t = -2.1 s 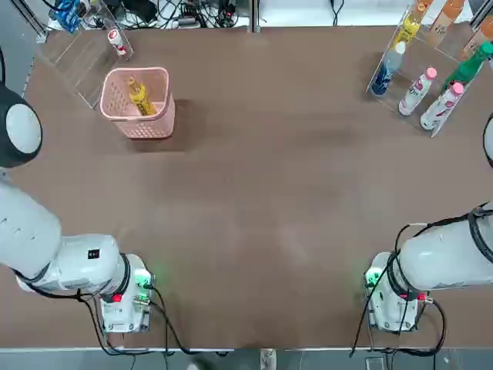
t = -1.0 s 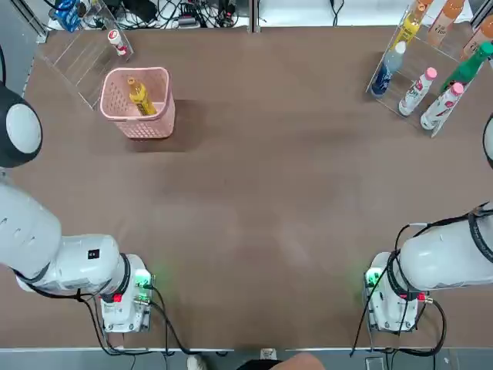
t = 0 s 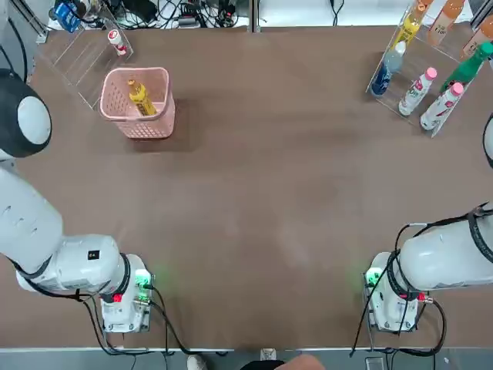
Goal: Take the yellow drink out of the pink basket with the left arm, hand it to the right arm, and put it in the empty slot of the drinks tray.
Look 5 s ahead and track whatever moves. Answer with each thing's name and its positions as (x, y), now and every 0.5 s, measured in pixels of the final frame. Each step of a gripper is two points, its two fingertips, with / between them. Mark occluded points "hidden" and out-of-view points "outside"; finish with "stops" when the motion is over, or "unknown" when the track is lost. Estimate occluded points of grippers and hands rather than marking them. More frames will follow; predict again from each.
left gripper: (81, 15)/(106, 8) (95, 25)/(122, 17) (106, 35)/(132, 28) (115, 45)/(139, 39) (121, 57)/(144, 49) (125, 66)/(148, 58) (126, 72)/(148, 64) (126, 77)/(148, 69) (126, 83)/(147, 75) (125, 86)/(146, 78) (125, 89)/(144, 81)

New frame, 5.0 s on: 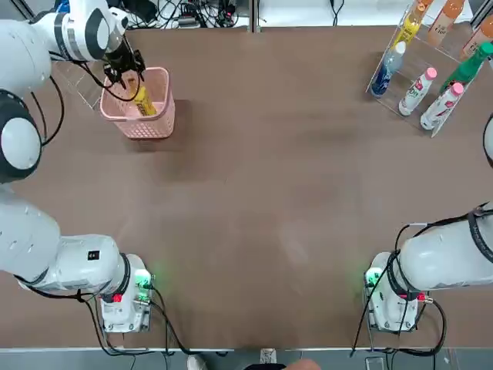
yellow drink bottle: (143, 102) (143, 102) (143, 102) (143, 102) (143, 102) (143, 101) (143, 101) (143, 97) (142, 88) (141, 79) (140, 71)
left gripper: (125, 89)/(144, 81) (126, 91)/(143, 83) (126, 91)/(143, 84) (128, 90)/(142, 85) (129, 90)/(140, 85) (129, 89)/(139, 85) (129, 89)/(139, 85) (129, 85)/(139, 80) (127, 75)/(137, 70) (125, 65)/(135, 60) (123, 55)/(133, 50)

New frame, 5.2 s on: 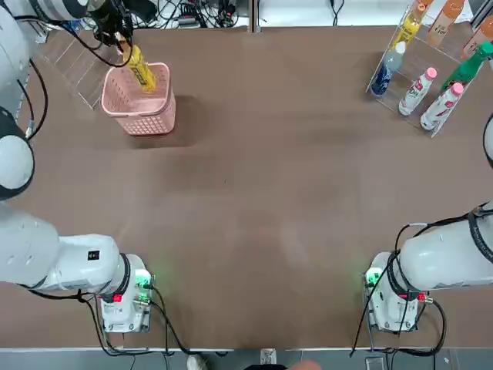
yellow drink bottle: (139, 67) (141, 61) (139, 54) (139, 43) (150, 37) (164, 40) (178, 46) (192, 53) (205, 61) (219, 68) (229, 73)
left gripper: (122, 51)/(132, 46) (123, 44)/(133, 39) (120, 35)/(130, 30) (117, 21)/(128, 16) (130, 14)/(140, 10) (145, 16)/(155, 12) (161, 22)/(172, 17) (178, 29)/(189, 25) (194, 39)/(205, 35) (209, 48)/(220, 45) (220, 54)/(231, 51)

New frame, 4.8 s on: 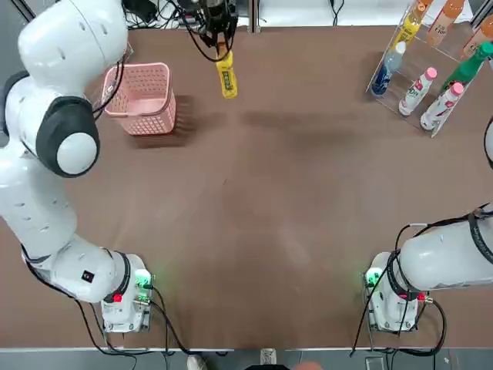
yellow drink bottle: (226, 72) (232, 75) (239, 80) (245, 81) (250, 84) (254, 91) (255, 95) stops
left gripper: (218, 53)/(229, 51) (224, 56)/(235, 54) (232, 62)/(242, 59) (238, 65)/(248, 63) (245, 69)/(255, 67) (249, 77)/(259, 75) (250, 82)/(260, 79) (249, 83)/(261, 80) (244, 78)/(260, 74) (235, 63)/(257, 55) (184, 31)/(209, 24)

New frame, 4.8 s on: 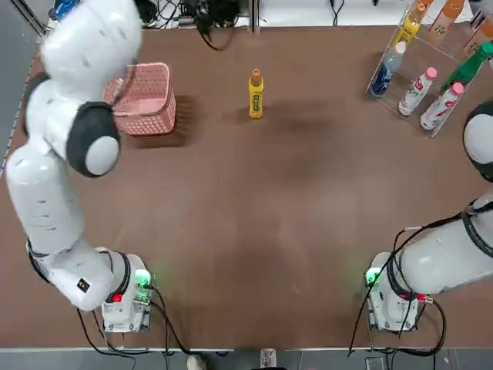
yellow drink bottle: (256, 96) (256, 96) (256, 96) (256, 96) (256, 96) (256, 96) (256, 96) (257, 94) (271, 80) (308, 55) (372, 39)
left gripper: (210, 39)/(233, 31) (146, 20)/(171, 13) outside outside outside outside outside outside outside outside outside
right gripper: (375, 5)/(404, 3) (314, 24)/(342, 23) (266, 44)/(291, 45) (250, 65)/(273, 66) (247, 75)/(269, 76) (248, 78)/(266, 79) (251, 79)/(263, 79) (253, 78)/(263, 78) (266, 61)/(277, 62) (305, 31)/(317, 32) (376, 10)/(388, 12)

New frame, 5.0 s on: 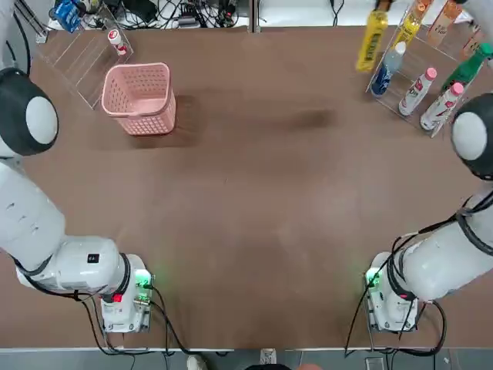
yellow drink bottle: (372, 39) (404, 35) (428, 29) (440, 25) (445, 28) (445, 32) (443, 34) (442, 36) (444, 37) (441, 38) (438, 42)
right gripper: (376, 10)/(388, 12) (412, 4)/(424, 6) outside outside (458, 0)/(470, 2) (457, 2)/(469, 5) (455, 4)/(468, 8) (454, 7)/(467, 10) (456, 8)/(468, 12) (453, 11)/(465, 15) (449, 15)/(461, 19)

